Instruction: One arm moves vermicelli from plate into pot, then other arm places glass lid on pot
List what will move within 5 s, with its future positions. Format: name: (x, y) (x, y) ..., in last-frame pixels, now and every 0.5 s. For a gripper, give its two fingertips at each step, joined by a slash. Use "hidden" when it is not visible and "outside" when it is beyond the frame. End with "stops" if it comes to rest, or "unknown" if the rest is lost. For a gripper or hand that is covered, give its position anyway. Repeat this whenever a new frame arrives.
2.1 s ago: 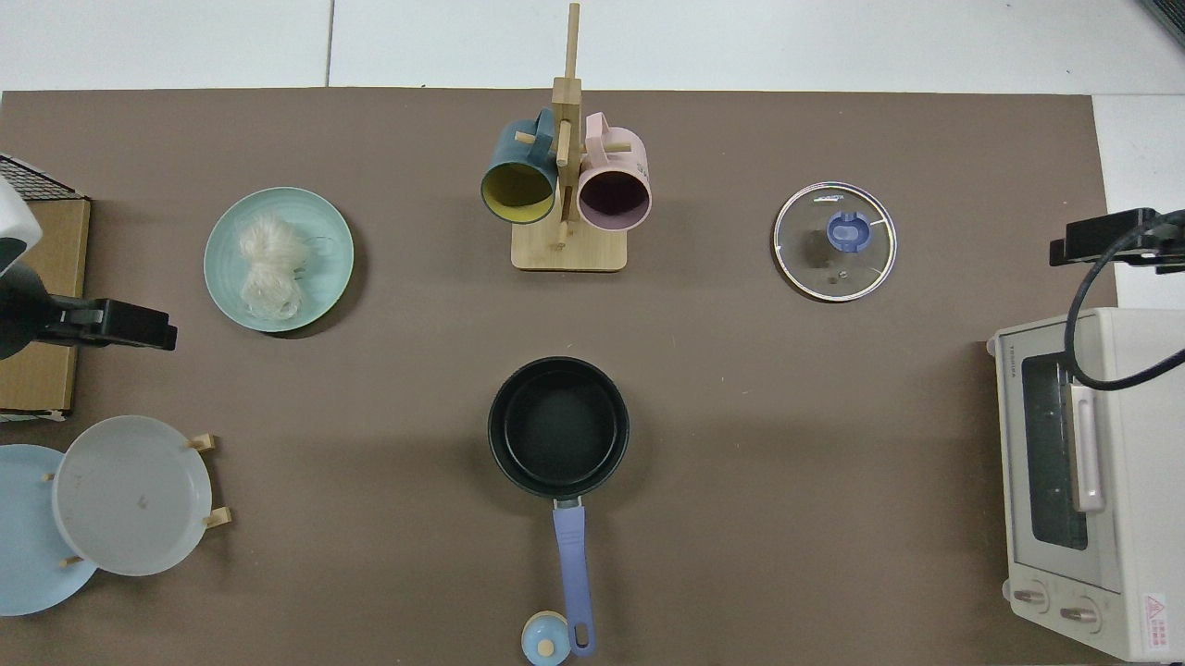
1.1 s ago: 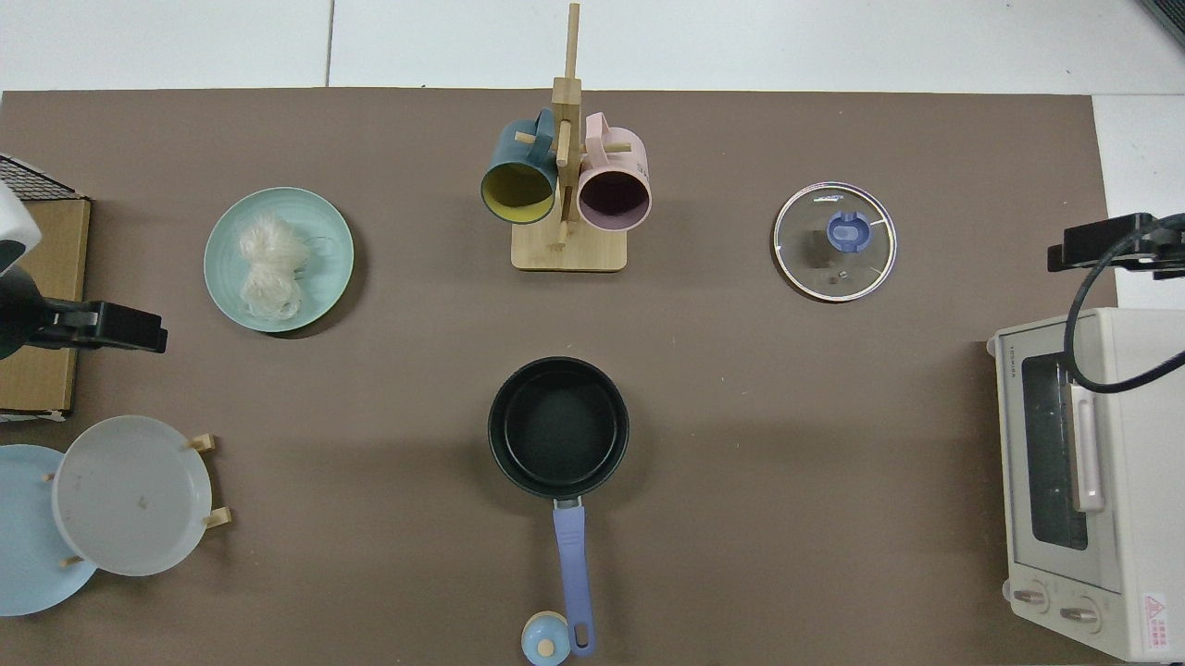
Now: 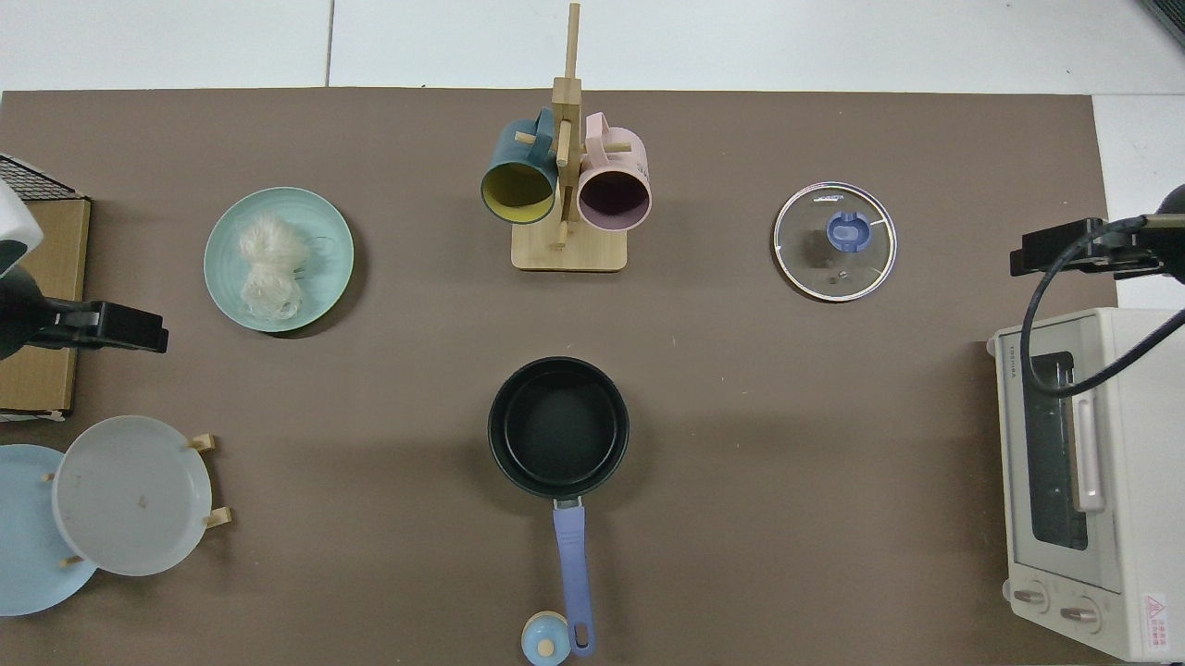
white vermicelli bundle: (272, 266) (272, 266) (272, 266) (272, 266) (272, 266) (272, 266) (274, 266) (276, 266) (270, 265) (287, 298) (375, 360)
glass lid with blue knob: (835, 240) (835, 240) (835, 240) (835, 240) (835, 240) (835, 240) (835, 240) (835, 240) (829, 242) (846, 236) (875, 241)
robot's left gripper: (160, 342)/(62, 340) (160, 342)/(63, 340) (161, 342)/(64, 340) (174, 350)/(76, 346) (199, 301)/(111, 299) (228, 260)/(149, 262) (287, 252)/(221, 257) (308, 267)/(249, 274) (292, 265)/(261, 268) (266, 283)/(228, 288) (411, 349)/(371, 355)
robot's right gripper: (1117, 268)/(1021, 265) (1066, 251)/(976, 248) (994, 220)/(914, 219) (932, 207)/(861, 207) (899, 204)/(833, 204) (873, 211)/(809, 213) (875, 220)/(812, 224) (864, 227)/(818, 234) (848, 232)/(820, 237) (865, 212)/(835, 218) (903, 217)/(869, 223)

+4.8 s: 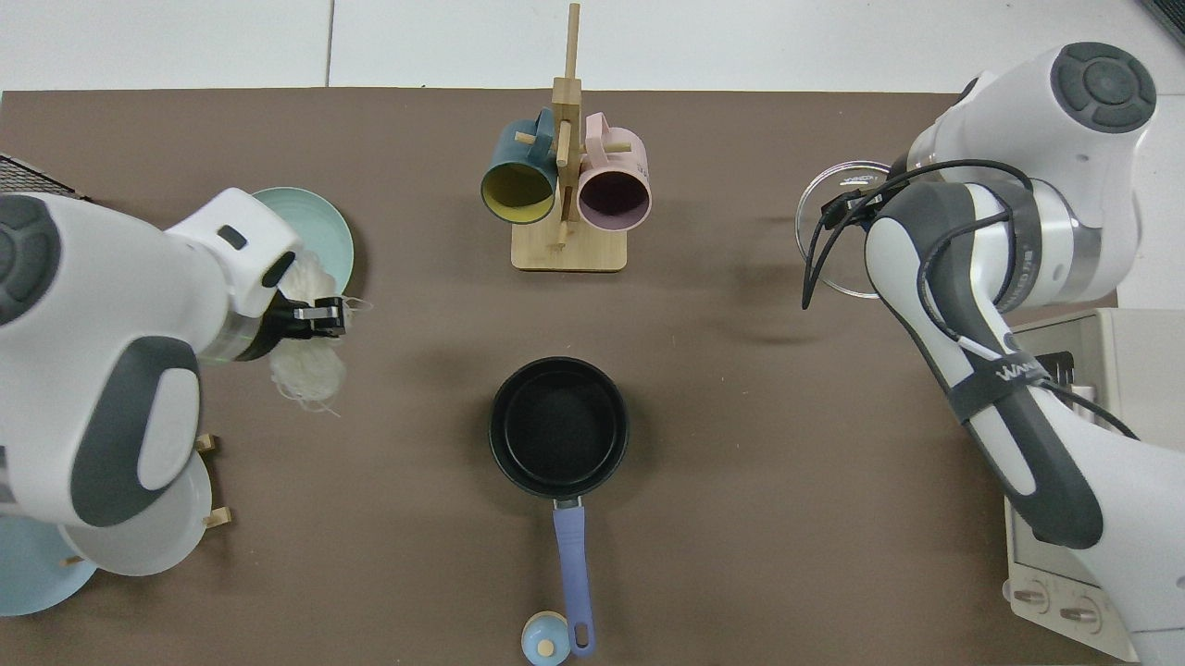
white vermicelli bundle: (305, 333) (480, 401) (543, 440) (553, 438) (557, 437) (554, 433) (551, 432) (550, 431) (550, 431) (550, 431) hidden
glass lid with blue knob: (863, 229) (892, 262) (879, 335) (876, 335) (872, 327) (859, 324) (839, 328) (799, 333) (722, 345) (627, 361) (569, 375)
robot's left gripper: (332, 328)/(291, 332) (512, 380)/(473, 386) (563, 415)/(525, 418) (579, 417)/(543, 419) (584, 426)/(551, 428) (592, 421)/(535, 424) (567, 395)/(492, 400) (364, 321)/(277, 325) (202, 344)/(105, 342) (178, 343)/(79, 342) (184, 342)/(84, 340)
robot's right gripper: (885, 216)/(853, 222) (915, 253)/(881, 259) (896, 320)/(863, 327) (893, 321)/(859, 328) (883, 311)/(850, 318) (877, 311)/(843, 316) (826, 321)/(792, 323) (805, 327)/(771, 328) (698, 343)/(662, 341) (610, 357)/(576, 351) (581, 371)/(548, 364)

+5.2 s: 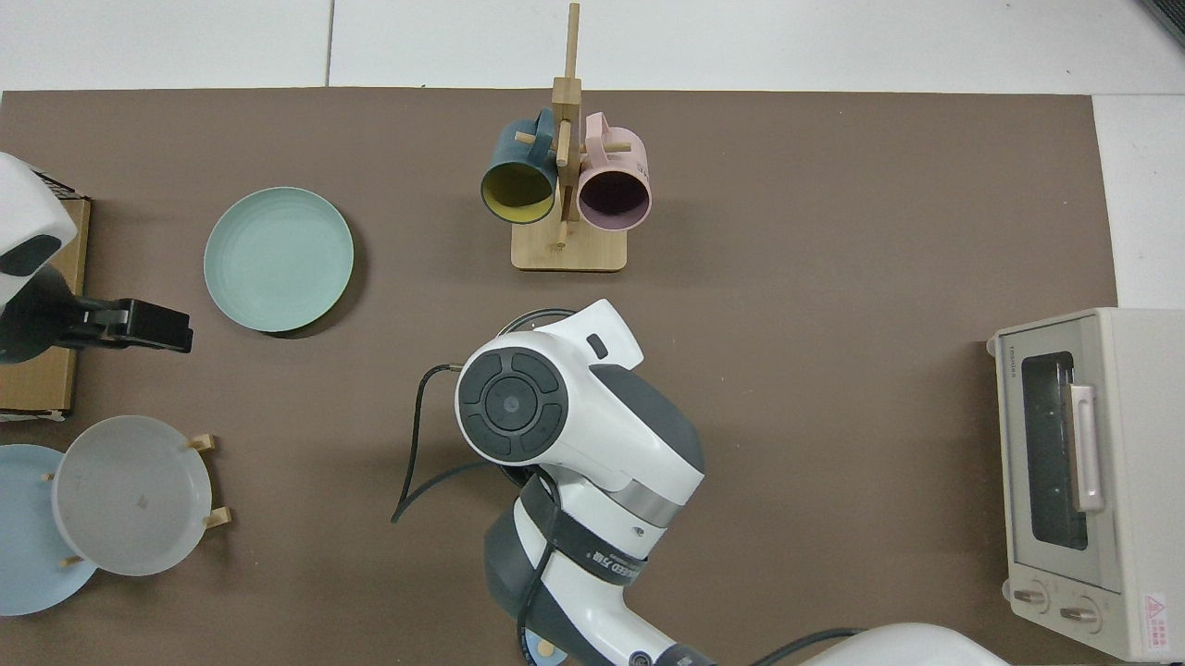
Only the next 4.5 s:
glass lid with blue knob: (557, 381) (554, 406) (554, 417) (554, 427) (554, 432) (554, 435) (554, 435) hidden (554, 435) (554, 435)
robot's right gripper: (576, 375)/(543, 368) (571, 401)/(539, 393) (576, 413)/(545, 406) (577, 424)/(546, 416) (582, 427)/(538, 416) (595, 423)/(523, 405) (597, 416)/(524, 396) (623, 388)/(546, 375) (621, 395)/(544, 387) (715, 330)/(633, 321)

